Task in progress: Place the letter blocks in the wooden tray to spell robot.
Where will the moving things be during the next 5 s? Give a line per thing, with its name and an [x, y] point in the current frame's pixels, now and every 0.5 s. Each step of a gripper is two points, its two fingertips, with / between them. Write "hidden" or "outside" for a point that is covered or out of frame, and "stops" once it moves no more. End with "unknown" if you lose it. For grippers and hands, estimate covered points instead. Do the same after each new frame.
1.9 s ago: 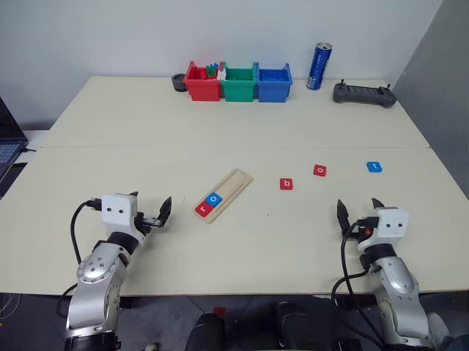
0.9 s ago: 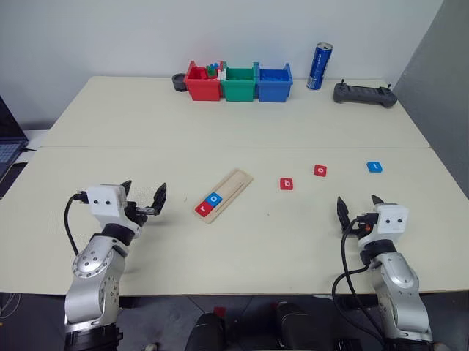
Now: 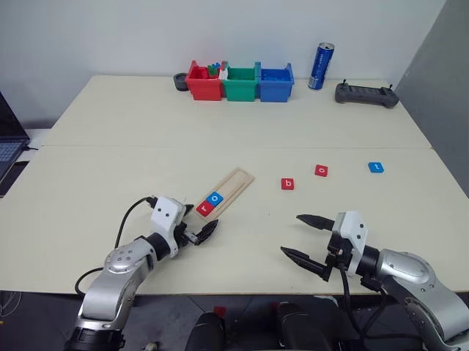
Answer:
wooden tray: [224, 195] [224, 195] [225, 195] [224, 194] [235, 213] [257, 234] [263, 239] stops
red letter r block: [205, 208] [206, 208] [206, 208] [207, 207] [211, 221] [229, 232] [235, 234] stops
blue letter o block: [215, 199] [215, 199] [215, 198] [216, 197] [225, 214] [245, 232] [250, 235] stops
left gripper: [194, 205]/[218, 219] [197, 201]/[221, 216] [201, 198]/[224, 212] [202, 199]/[223, 211] [212, 209]/[224, 231] [234, 219]/[236, 249] [242, 222]/[240, 252] [242, 224]/[239, 257] [228, 206]/[231, 238] [222, 196]/[231, 227] [224, 193]/[233, 224]
right gripper: [296, 216]/[280, 247] [295, 220]/[279, 251] [293, 224]/[278, 255] [290, 219]/[275, 252] [303, 224]/[295, 261] [331, 231]/[322, 268] [334, 237]/[325, 274] [331, 234]/[322, 271] [349, 191]/[328, 217] [363, 184]/[337, 200] [381, 185]/[352, 198]

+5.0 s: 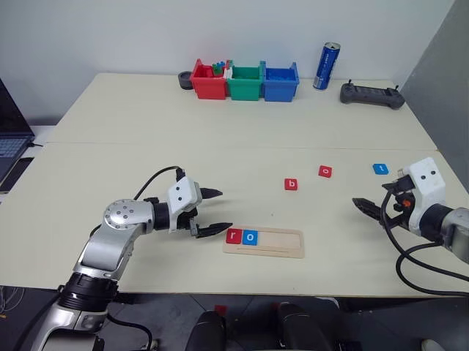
red letter b block: [290, 184] [290, 184] [290, 184] [290, 184] [290, 184] [289, 184] [289, 185] [296, 191] [303, 198] [314, 223] [320, 225]
left gripper: [224, 193]/[233, 224] [227, 192]/[237, 222] [230, 189]/[240, 220] [230, 189]/[240, 219] [219, 187]/[230, 215] [215, 189]/[227, 217] [215, 195]/[225, 225] [212, 211]/[217, 245] [209, 227]/[208, 265] [204, 235]/[199, 272] [209, 232]/[205, 270]
right gripper: [381, 185]/[352, 198] [391, 187]/[361, 199] [397, 182]/[366, 194] [392, 180]/[361, 192] [343, 174]/[320, 192] [309, 179]/[288, 195] [290, 185]/[274, 195] [300, 190]/[286, 199] [310, 196]/[297, 204] [322, 221]/[309, 228] [332, 205]/[307, 208]

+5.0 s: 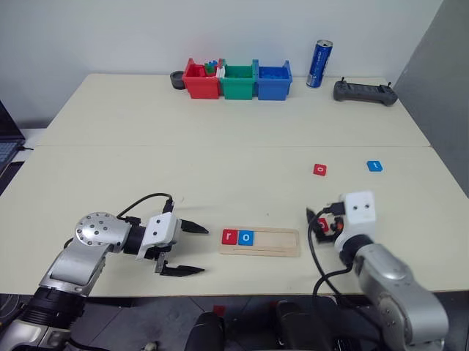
red letter b block: [320, 225] [320, 225] [319, 225] [317, 225] [320, 222] [315, 219] [292, 233] [278, 236] [267, 238] stops
left gripper: [209, 232]/[205, 270] [210, 228]/[208, 265] [209, 230]/[208, 266] [207, 232]/[205, 268] [205, 233]/[204, 268] [220, 205]/[224, 240] [222, 208]/[222, 245] [219, 212]/[218, 249] [216, 215]/[214, 252] [218, 214]/[216, 251] [213, 217]/[213, 254]
right gripper: [332, 205]/[307, 208] [332, 186]/[316, 211] [325, 204]/[317, 224] [320, 218]/[317, 233] [322, 214]/[320, 230] [317, 212]/[315, 227] [294, 225]/[292, 242] [280, 228]/[278, 244] [270, 230]/[267, 246] [267, 216]/[262, 249] [279, 233]/[278, 240]

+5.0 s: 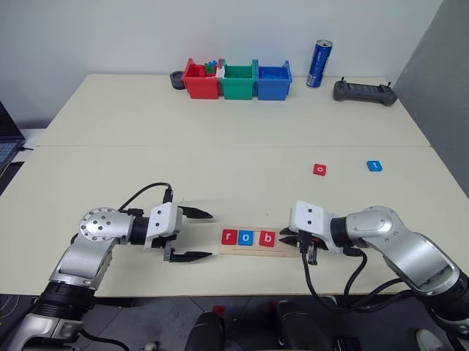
right gripper: [279, 233]/[278, 240] [276, 237]/[275, 239] [270, 237]/[269, 239] [276, 240]/[275, 243] [271, 234]/[270, 238] [284, 223]/[282, 235] [302, 206]/[296, 239] [316, 195]/[304, 225] [326, 173]/[305, 190] [327, 169]/[311, 182] [328, 165]/[317, 174]

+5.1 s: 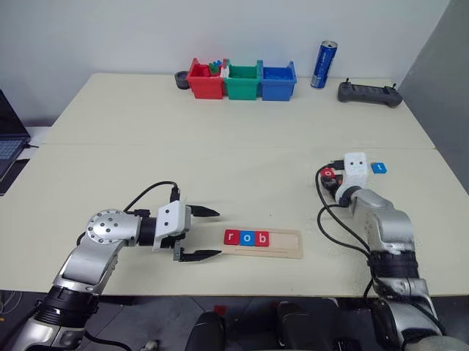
red letter o block: [328, 173] [323, 218] [325, 219] [325, 219] [327, 218] [317, 232] [313, 233] stops
right gripper: [333, 169]/[322, 178] [330, 214]/[317, 222] [328, 194]/[303, 208] [322, 203]/[312, 230] [320, 211]/[317, 222] [320, 224]/[306, 230] [330, 200]/[309, 216] [331, 199]/[318, 228] [332, 200]/[322, 233] [326, 211]/[327, 243] [310, 218]/[311, 249]

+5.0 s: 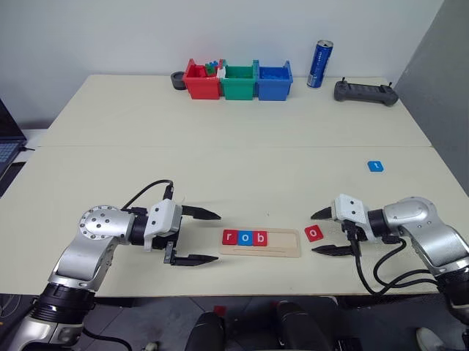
red letter o block: [314, 233] [310, 231] [307, 229] [278, 240] [276, 239] [276, 239] [276, 239] [276, 239] [276, 239] [276, 239] [270, 238]
right gripper: [310, 218]/[311, 249] [311, 224]/[310, 238] [308, 221]/[306, 237] [279, 232]/[278, 248] [277, 227]/[276, 250] [276, 209]/[273, 242] [287, 230]/[287, 233] [280, 237]/[279, 239] [280, 236]/[279, 238] [284, 237]/[283, 239] [278, 235]/[278, 238]

